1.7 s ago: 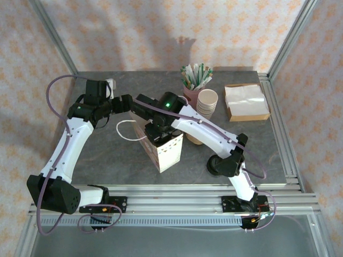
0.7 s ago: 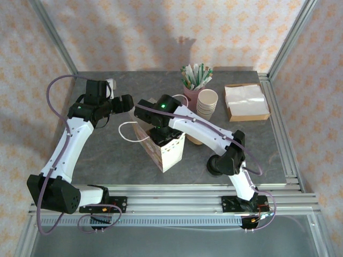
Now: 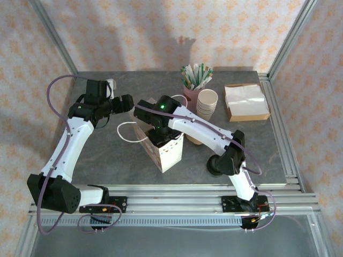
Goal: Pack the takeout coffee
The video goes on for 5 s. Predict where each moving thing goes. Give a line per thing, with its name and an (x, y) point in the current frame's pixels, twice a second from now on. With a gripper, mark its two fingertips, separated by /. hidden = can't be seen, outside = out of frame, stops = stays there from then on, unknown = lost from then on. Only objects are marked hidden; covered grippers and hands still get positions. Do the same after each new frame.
white paper bag: (157, 134) (159, 136) (162, 136) (164, 137) (160, 136) stops
robot's left gripper: (113, 105)/(130, 101) (113, 105)/(130, 101) (114, 105)/(131, 102) (114, 105)/(131, 102) (117, 104)/(134, 101) (121, 102)/(137, 100) (125, 102)/(141, 103) (127, 106)/(142, 107) (127, 108)/(142, 109) stops
robot's right gripper: (160, 144)/(171, 138) (162, 147)/(173, 141) (163, 147)/(174, 142) (163, 148)/(174, 143) (161, 144)/(172, 139) (161, 146)/(172, 141) (161, 147)/(172, 142) (161, 148)/(172, 143) (162, 149)/(173, 144) (162, 150)/(172, 145) (157, 146)/(171, 140)

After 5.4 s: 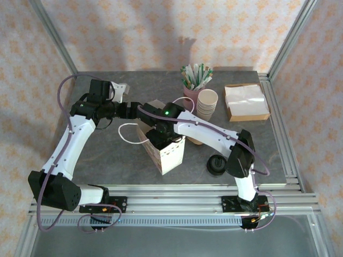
robot's left gripper: (126, 109)/(142, 110) (126, 109)/(142, 110) (128, 108)/(143, 107) (124, 100)/(140, 99) (102, 99)/(122, 96) (94, 102)/(112, 95) (96, 103)/(114, 95) (96, 103)/(114, 95) (98, 103)/(116, 96) stops
robot's right gripper: (156, 143)/(172, 135) (152, 131)/(170, 124) (161, 118)/(177, 112) (185, 93)/(202, 89) (220, 87)/(236, 88) (235, 80)/(249, 86) (220, 70)/(231, 75) (212, 63)/(219, 66) (213, 77)/(217, 79) (210, 78)/(214, 80) (208, 80)/(211, 82)

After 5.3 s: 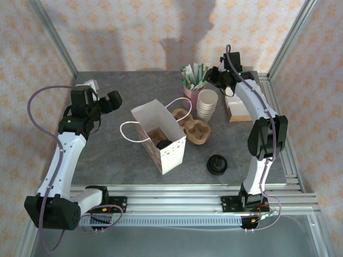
white wrapped straw: (199, 86) (199, 86) (199, 85) (205, 81) (218, 69) (201, 83) (167, 112) (158, 122) (154, 127) (153, 135) (154, 143)
robot's left gripper: (99, 103)/(117, 96) (99, 103)/(117, 96) (99, 103)/(117, 96) (99, 103)/(117, 96) (99, 103)/(117, 96) (99, 103)/(117, 96) (100, 103)/(118, 96) (109, 102)/(125, 97) stops
robot's right gripper: (206, 77)/(210, 79) (206, 77)/(208, 79) (208, 77)/(209, 78) (215, 66)/(216, 66) (240, 54)/(240, 54) (199, 76)/(199, 76) (175, 98)/(175, 98) (157, 107)/(157, 107) (150, 110)/(150, 110) (148, 116)/(153, 114) (151, 112)/(156, 110)

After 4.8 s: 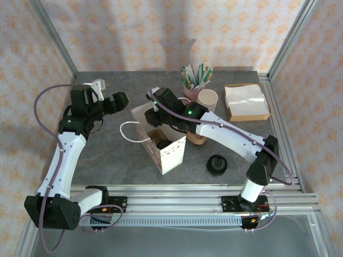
white paper napkin: (246, 100) (246, 100) (246, 100) (246, 100) (246, 100) (246, 100) (246, 100) (247, 100) (250, 93) (230, 94) (194, 102)
robot's right gripper: (148, 115)/(154, 113) (172, 91)/(177, 89) (240, 81)/(245, 84) (237, 87)/(243, 91) (242, 94)/(249, 97) (242, 98)/(249, 102) (242, 100)/(250, 103) (244, 102)/(247, 104) (251, 94)/(251, 94) (248, 75)/(248, 75) (183, 76)/(183, 76)

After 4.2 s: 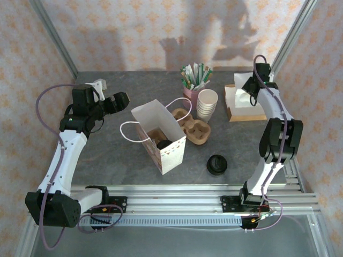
white paper napkin: (252, 89) (216, 97) (179, 105) (143, 112) (152, 114) (158, 115) (159, 119) (160, 123) stops
robot's left gripper: (112, 103)/(127, 97) (112, 103)/(127, 97) (113, 103)/(128, 98) (115, 103)/(130, 98) (117, 103)/(132, 99) (118, 103)/(133, 99) (118, 103)/(134, 100) (119, 103)/(134, 100) (119, 103)/(134, 100) (119, 103)/(134, 100) (116, 102)/(132, 99)
robot's right gripper: (253, 89)/(253, 89) (229, 65)/(229, 65) (160, 96)/(160, 96) (145, 113)/(145, 113) (157, 114)/(157, 114) (158, 115)/(158, 115) (156, 120)/(156, 120) (156, 125)/(156, 125) (153, 124)/(157, 124) (151, 109)/(161, 108) (174, 99)/(187, 97)

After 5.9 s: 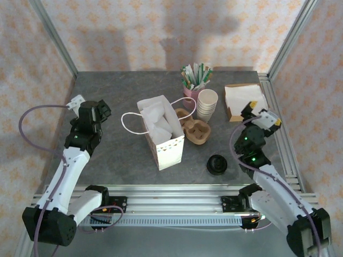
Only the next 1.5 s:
robot's left gripper: (81, 116)/(99, 104) (83, 125)/(99, 112) (80, 132)/(98, 122) (87, 131)/(106, 123)
robot's right gripper: (257, 103)/(275, 115) (245, 120)/(263, 129) (239, 118)/(257, 125) (235, 119)/(254, 125)

